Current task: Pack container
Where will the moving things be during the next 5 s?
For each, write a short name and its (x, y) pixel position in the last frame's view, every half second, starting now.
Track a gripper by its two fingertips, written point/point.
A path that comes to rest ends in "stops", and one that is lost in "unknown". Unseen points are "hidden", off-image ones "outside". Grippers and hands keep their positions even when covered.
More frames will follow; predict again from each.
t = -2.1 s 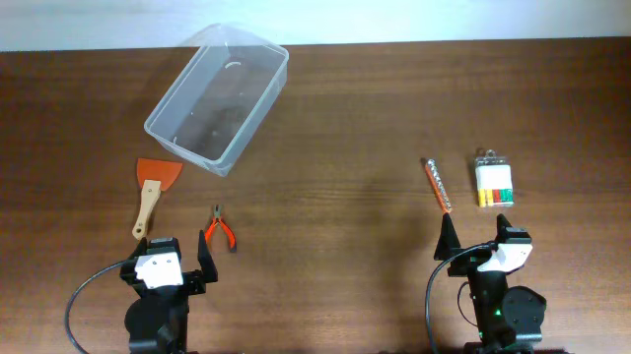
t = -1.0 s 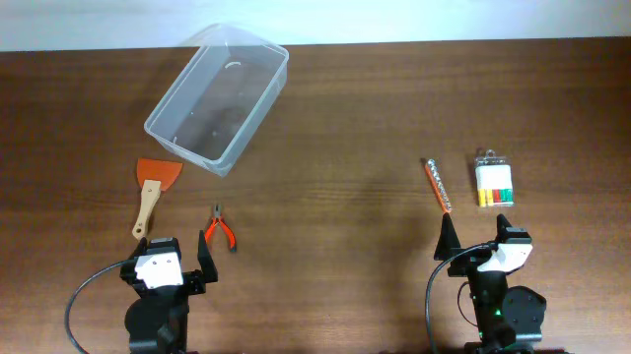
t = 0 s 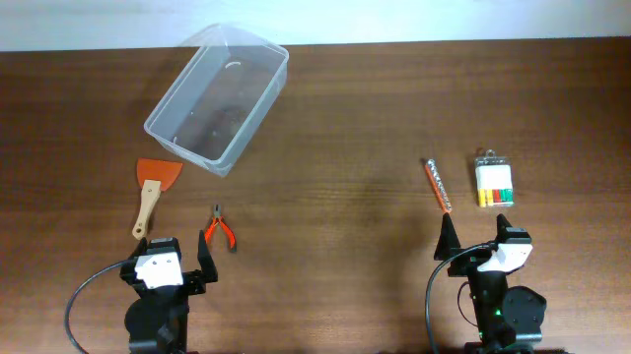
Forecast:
clear plastic bin: (218, 101) (218, 101) (218, 101) (218, 101) (218, 101) (218, 101) (218, 101) (218, 101) (218, 101) (221, 103) (238, 109)
robot's left gripper: (148, 239)/(200, 233) (147, 239)/(200, 233) (128, 218)/(185, 209) (98, 94)/(165, 85) (141, 95)/(187, 78) (171, 135)/(201, 107) (182, 157)/(210, 128) (177, 165)/(206, 136) (186, 156)/(197, 145) (182, 161)/(202, 142) (189, 167)/(204, 152)
robot's right gripper: (447, 216)/(496, 216) (447, 216)/(496, 216) (447, 216)/(496, 216) (447, 216)/(496, 216) (447, 216)/(496, 216) (447, 216)/(496, 216) (447, 216)/(496, 216) (447, 216)/(496, 216) (453, 209)/(504, 209) (458, 198)/(511, 198) (453, 125)/(508, 124)

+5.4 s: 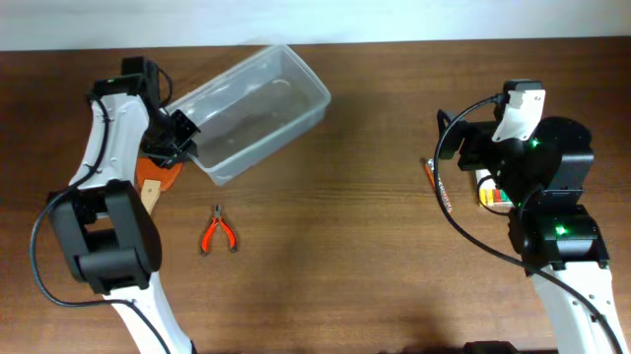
clear plastic bin: (250, 114) (255, 97) (273, 73) (312, 99) (321, 112) (322, 126) (323, 140) (324, 148) (326, 159) (325, 159) (325, 164)
robot's left gripper: (196, 157)/(197, 156) (200, 149)/(201, 148) (197, 102)/(199, 101) (248, 125)/(249, 125) (239, 121)/(241, 121) (242, 141)/(244, 141) (247, 150)/(249, 149) (250, 158)/(252, 157) (253, 169)/(254, 169) (250, 172)/(252, 172) (238, 181)/(263, 179)
robot's right gripper: (441, 113)/(492, 109) (440, 111)/(492, 108) (440, 111)/(492, 107) (445, 112)/(499, 109) (445, 125)/(498, 122) (441, 132)/(493, 131) (438, 140)/(488, 139) (437, 144)/(487, 144) (436, 149)/(486, 149) (436, 153)/(485, 153) (436, 157)/(485, 156)

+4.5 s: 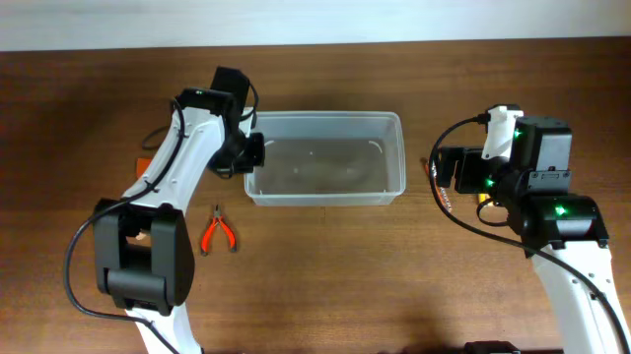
robot's left gripper: (251, 171)/(252, 170) (238, 181)/(263, 179) (219, 137)/(248, 134) (110, 151)/(152, 143) (136, 178)/(179, 170) (130, 179)/(189, 168) stops
robot's right gripper: (436, 153)/(485, 153) (436, 157)/(485, 156) (436, 156)/(485, 156) (433, 159)/(481, 159) (441, 176)/(491, 170) (433, 189)/(480, 182) (425, 183)/(470, 176) (421, 192)/(463, 185) (417, 197)/(459, 191) (422, 195)/(460, 190) (432, 193)/(471, 193)

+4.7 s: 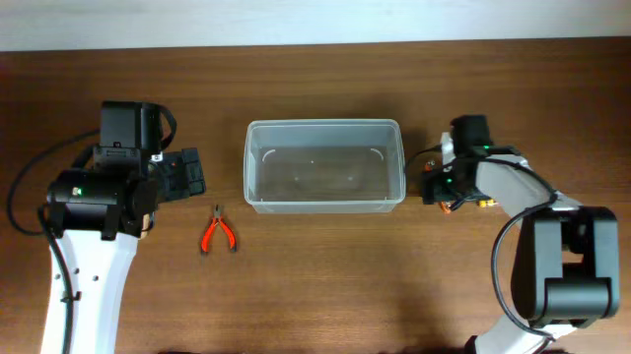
orange socket rail: (438, 186) (440, 185) (442, 185) (445, 184) (445, 163) (445, 127) (401, 125) (385, 142) (377, 161) (372, 177) (370, 182)
robot's right gripper: (428, 194)/(468, 192) (429, 193)/(470, 192) (438, 193)/(457, 192) (445, 193)/(448, 192) (449, 178)/(451, 178) (450, 134)/(452, 134) (400, 134)/(402, 134) (367, 145)/(370, 144) (369, 173)/(371, 172) (362, 182)/(380, 180) (361, 149)/(386, 147)

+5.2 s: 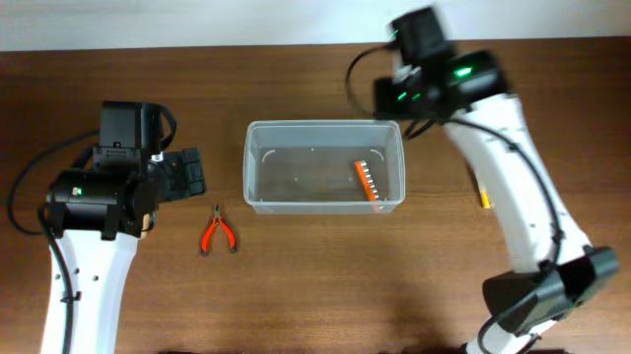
clear pack of multicolored tools: (494, 180) (494, 180) (494, 180) (494, 180) (495, 181) (496, 181) (495, 181) (495, 181) (495, 181) (503, 167) (486, 131)
robot's right gripper: (383, 99)/(416, 98) (506, 80)/(551, 83) (518, 129)/(558, 131) (493, 174)/(533, 175) (483, 176)/(521, 177) (486, 164)/(525, 165) (483, 166)/(522, 166) (474, 176)/(511, 177) (477, 178)/(503, 180) (483, 178)/(500, 180) (484, 119)/(504, 120)

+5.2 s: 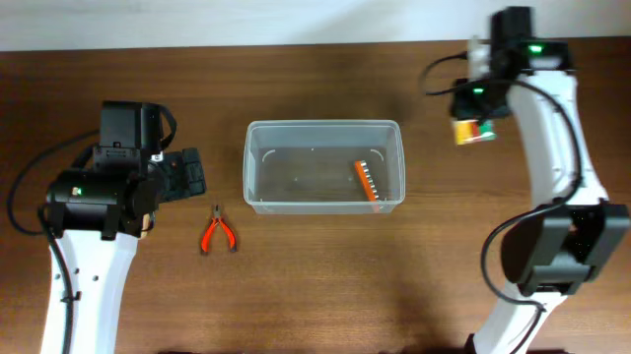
clear pack of multicolored tools: (471, 112) (377, 139) (364, 156) (365, 170) (366, 176) (361, 177) (351, 177) stops
robot's left gripper: (131, 180)/(190, 169) (131, 180)/(190, 169) (131, 180)/(190, 169) (131, 180)/(190, 169) (131, 180)/(190, 169) (131, 180)/(190, 169) (131, 180)/(190, 169) (131, 180)/(190, 169) (131, 180)/(190, 169) (131, 175)/(190, 164) (146, 188)/(203, 186)
robot's right gripper: (445, 112)/(466, 110) (358, 141)/(379, 135) (349, 146)/(371, 142) (352, 171)/(373, 167) (351, 177)/(372, 173) (345, 176)/(377, 170) (362, 117)/(402, 113) (522, 59)/(577, 78) (539, 65)/(593, 86) stops

